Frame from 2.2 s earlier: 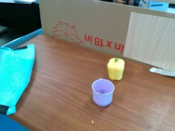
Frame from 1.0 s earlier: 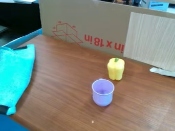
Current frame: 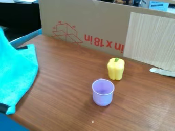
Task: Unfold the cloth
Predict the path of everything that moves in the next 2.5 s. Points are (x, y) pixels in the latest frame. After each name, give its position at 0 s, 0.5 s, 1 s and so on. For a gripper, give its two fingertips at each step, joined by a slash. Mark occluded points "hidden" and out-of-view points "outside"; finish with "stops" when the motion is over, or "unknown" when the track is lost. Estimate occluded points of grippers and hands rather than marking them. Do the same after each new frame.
turquoise cloth: (14, 73) (16, 70) (19, 68) (24, 69) (35, 74) (43, 77)
black robot gripper: outside (4, 39)/(7, 39) (17, 34)/(21, 33) (39, 40)/(44, 40) (57, 48)/(62, 48) (72, 54)/(76, 54)

